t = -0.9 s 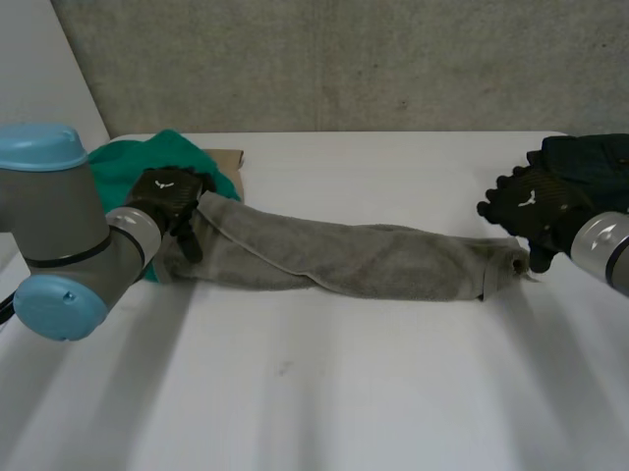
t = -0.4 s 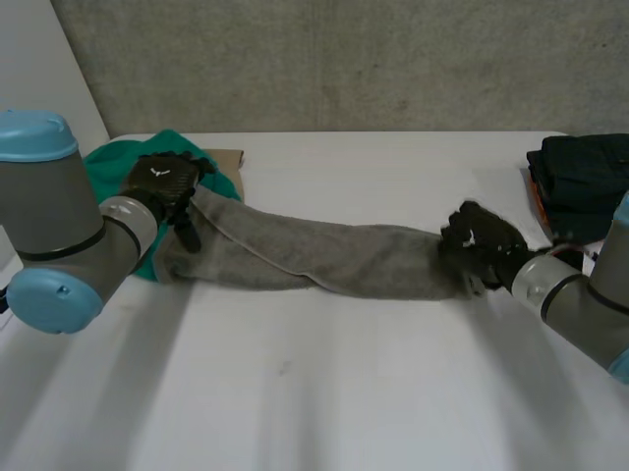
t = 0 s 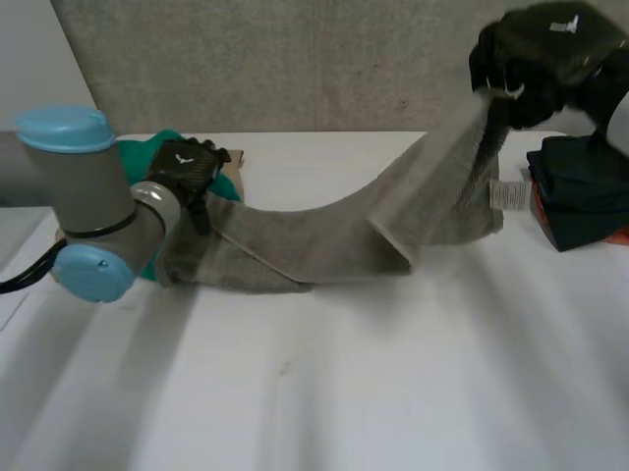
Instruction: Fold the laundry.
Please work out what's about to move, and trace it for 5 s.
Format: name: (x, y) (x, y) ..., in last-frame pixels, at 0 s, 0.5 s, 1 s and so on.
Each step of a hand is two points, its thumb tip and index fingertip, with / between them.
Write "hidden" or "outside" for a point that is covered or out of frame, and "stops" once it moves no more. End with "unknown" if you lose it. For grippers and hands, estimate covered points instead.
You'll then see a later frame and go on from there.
grey towel: (349, 221) (398, 186) (390, 158) (341, 117) (321, 216) (315, 243) (314, 243) (316, 243) (330, 263) (348, 205) (349, 157)
left black-gloved robot hand: (204, 232)/(227, 159) (257, 282)/(295, 219) (266, 269)/(287, 225) outside (225, 279)/(240, 240) (187, 273)/(206, 216) (171, 283)/(192, 224) (201, 294)/(218, 244) (194, 338)/(220, 303) (178, 194)/(195, 171) (176, 144)/(187, 121)
right black-gloved robot hand: (506, 118)/(484, 90) (523, 27)/(507, 20) outside (548, 43)/(545, 22) (504, 213)/(494, 191) (491, 289)/(445, 241) (487, 317)/(432, 274) (518, 261)/(493, 237) (570, 283)/(555, 267) (588, 182)/(572, 159) (561, 133)/(551, 112)

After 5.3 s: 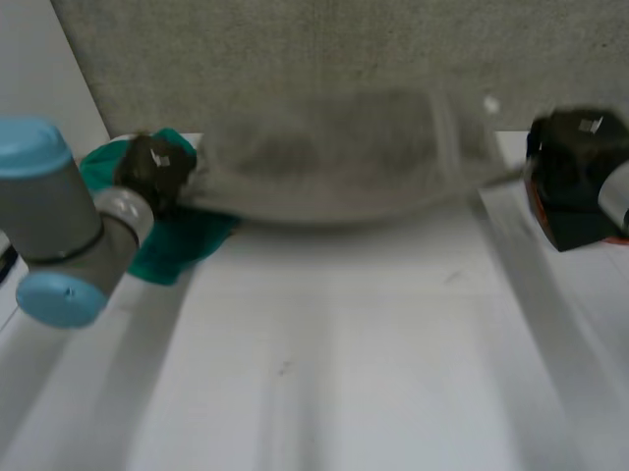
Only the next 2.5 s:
grey towel: (344, 157) (334, 222) (336, 221) (336, 219) (339, 246) (339, 286)
left black-gloved robot hand: (173, 208)/(189, 182) (169, 272)/(184, 238) (178, 279)/(195, 238) (176, 275)/(192, 240) (142, 314)/(163, 287) (143, 284)/(164, 260)
right black-gloved robot hand: (537, 181)/(529, 165) (534, 252)/(527, 234) (543, 250)/(538, 231) (549, 249)/(544, 230) (571, 294)/(559, 276) (575, 295)/(554, 272)

